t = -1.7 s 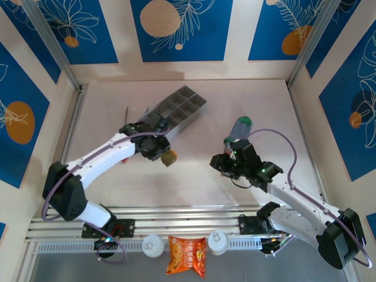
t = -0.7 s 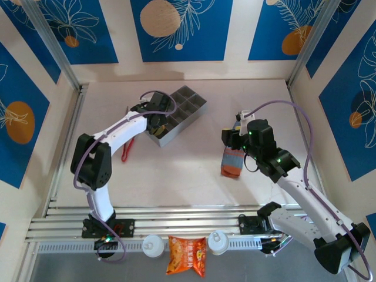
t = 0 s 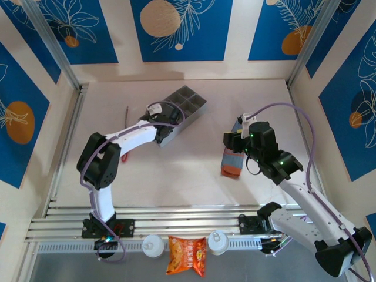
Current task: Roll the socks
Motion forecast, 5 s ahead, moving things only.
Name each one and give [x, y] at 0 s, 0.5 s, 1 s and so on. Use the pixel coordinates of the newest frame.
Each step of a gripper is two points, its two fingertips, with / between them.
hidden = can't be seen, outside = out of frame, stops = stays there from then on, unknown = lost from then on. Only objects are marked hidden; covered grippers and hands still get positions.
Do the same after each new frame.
blue socks with green toes: [236, 147] [236, 147] [236, 147] [236, 147] [236, 147] [236, 147] [222, 148] [205, 150] [192, 152] stops
robot's left gripper: [155, 127]/[159, 126] [146, 132]/[166, 125] [151, 123]/[154, 121] [160, 127]/[161, 126] [159, 126]/[161, 125] [148, 104]/[157, 98] [144, 142]/[151, 137] [147, 164]/[153, 159] [167, 183]/[176, 172] [174, 181]/[179, 174] [173, 180]/[178, 174]
robot's right gripper: [227, 134]/[238, 132] [226, 134]/[237, 133] [225, 134]/[236, 132] [226, 134]/[235, 132] [227, 134]/[235, 134] [238, 147]/[243, 150] [217, 156]/[222, 159] [187, 160]/[194, 161] [200, 183]/[202, 171] [193, 189]/[192, 178] [187, 176]/[187, 176]

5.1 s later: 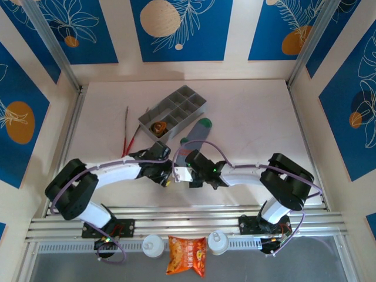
blue socks with green toes: [192, 149] [190, 153] [187, 159] [182, 165] [181, 166] [184, 163] [185, 162] [187, 160] [189, 159] stops
robot's left gripper: [170, 181]/[177, 170] [171, 178]/[179, 164] [161, 189]/[169, 174] [151, 199]/[158, 184] [154, 197]/[161, 184] [155, 198]/[164, 184] [156, 197]/[166, 183] [157, 196]/[169, 180] [177, 184]/[183, 171] [178, 185]/[184, 175] [178, 184]/[180, 181]
robot's right gripper: [186, 175]/[186, 175] [186, 179]/[186, 179] [176, 186]/[176, 186] [167, 193]/[167, 193] [168, 193]/[168, 193] [174, 189]/[174, 189] [177, 188]/[177, 188] [178, 185]/[178, 185] [180, 183]/[180, 183] [184, 183]/[184, 183] [187, 181]/[187, 181]

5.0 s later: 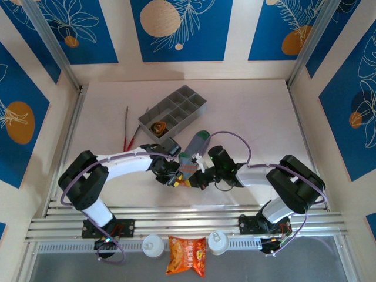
blue socks with green toes: [191, 159] [192, 159] [192, 155] [193, 153] stops
robot's left gripper: [178, 184]/[180, 181] [177, 186]/[181, 182] [175, 178]/[182, 170] [179, 174]/[183, 170] [180, 171]/[182, 169] [182, 168]/[184, 167] [175, 162]/[181, 158] [177, 171]/[182, 166] [182, 170]/[187, 165] stops
robot's right gripper: [187, 182]/[187, 182] [189, 182]/[189, 182] [189, 177]/[189, 177] [188, 174]/[188, 174] [189, 172]/[189, 172] [189, 172]/[189, 172] [190, 171]/[190, 171] [190, 171]/[190, 171] [190, 171]/[190, 171] [189, 172]/[191, 172] [185, 181]/[190, 174]

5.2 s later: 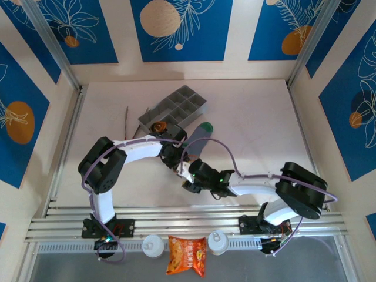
blue socks with green toes: [192, 150] [192, 149] [189, 148] [183, 150] [179, 154] [179, 156] [179, 157] [173, 162] [169, 164] stops
robot's left gripper: [183, 168]/[187, 164] [181, 167]/[186, 163] [178, 164]/[183, 159] [165, 163]/[175, 153] [162, 165]/[172, 153] [155, 182]/[163, 171] [164, 184]/[169, 174] [164, 186]/[164, 185] [161, 194]/[162, 193] [161, 194]/[161, 193] [155, 197]/[157, 186]
robot's right gripper: [185, 182]/[189, 174] [182, 175]/[185, 167] [180, 170]/[180, 169] [173, 173]/[173, 172] [173, 179]/[173, 179] [173, 179]/[173, 179] [172, 180]/[172, 180] [169, 185]/[169, 184] [170, 191]/[171, 183] [171, 193]/[171, 185] [167, 187]/[167, 187]

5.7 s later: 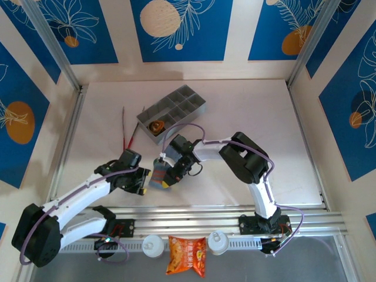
robot's left gripper: [146, 188]/[149, 176] [154, 189]/[158, 180] [156, 189]/[157, 187] [158, 189]/[159, 188] [158, 189]/[159, 187] [157, 187]/[158, 185] [139, 188]/[150, 172] [151, 184]/[158, 174] [158, 182]/[159, 181] [159, 186]/[160, 185] [159, 186]/[160, 185]
robot's right gripper: [165, 187]/[165, 186] [166, 185]/[166, 185] [166, 187]/[167, 186] [175, 191]/[178, 183] [170, 190]/[170, 181] [167, 186]/[167, 185] [165, 185]/[165, 185] [166, 183]/[166, 183] [166, 184]/[167, 183] [173, 189]/[175, 181] [170, 188]/[170, 179]

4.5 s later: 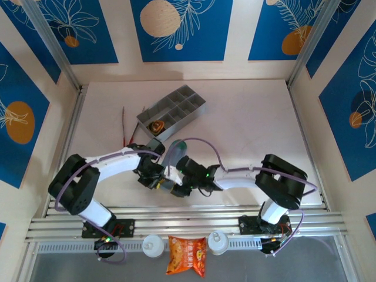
robot's left gripper: [159, 186]/[160, 185] [159, 186]/[160, 185] [153, 189]/[159, 182] [146, 188]/[155, 174] [149, 185]/[154, 177] [155, 185]/[156, 184] [157, 189]/[158, 188] [158, 189]/[159, 188] [158, 189]/[159, 188] [148, 191]/[157, 178] [151, 181]/[157, 171]
robot's right gripper: [173, 189]/[176, 181] [170, 188]/[170, 179] [168, 186]/[168, 185] [163, 187]/[163, 186] [165, 186]/[165, 185] [166, 187]/[167, 187] [175, 191]/[178, 183] [171, 195]/[172, 182] [170, 188]/[171, 187] stops

